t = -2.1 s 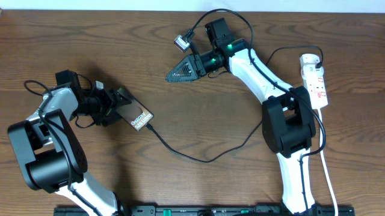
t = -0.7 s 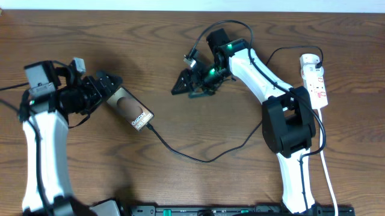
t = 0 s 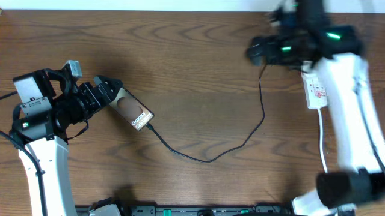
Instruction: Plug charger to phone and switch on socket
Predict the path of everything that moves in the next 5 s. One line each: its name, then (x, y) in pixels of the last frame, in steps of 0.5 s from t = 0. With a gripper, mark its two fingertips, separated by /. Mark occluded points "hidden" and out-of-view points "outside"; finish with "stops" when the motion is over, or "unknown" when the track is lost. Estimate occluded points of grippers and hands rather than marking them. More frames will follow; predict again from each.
robot's right gripper: (252, 51)/(283, 53) (343, 44)/(372, 60) (331, 63)/(350, 72) (321, 70)/(337, 78) (314, 68)/(334, 73) (315, 69)/(335, 74) (309, 74)/(327, 81) (302, 72)/(321, 78) stops

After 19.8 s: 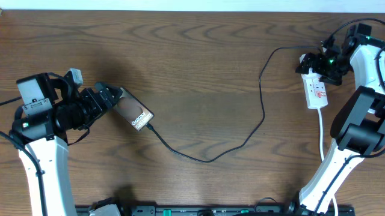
robot's right gripper: (297, 70)/(319, 79) (297, 69)/(319, 78) (297, 69)/(319, 77) (296, 70)/(319, 77) (295, 70)/(318, 78) (295, 70)/(318, 78) (295, 70)/(318, 78) (295, 71)/(318, 78) (296, 71)/(318, 79) (297, 69)/(319, 79) (310, 64)/(332, 76)

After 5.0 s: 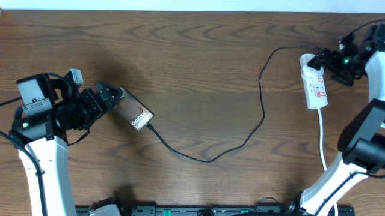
robot's left gripper: (103, 107)/(121, 91) (102, 106)/(121, 90) (102, 106)/(120, 90) (102, 106)/(120, 90) (102, 106)/(120, 90) (103, 125)/(124, 108) (103, 112)/(133, 109) (86, 106)/(117, 103) (81, 114)/(113, 111) (87, 115)/(118, 113) (100, 125)/(128, 121)
robot's right gripper: (310, 64)/(332, 76) (335, 54)/(365, 66) (362, 50)/outside (358, 56)/outside (355, 61)/outside stops

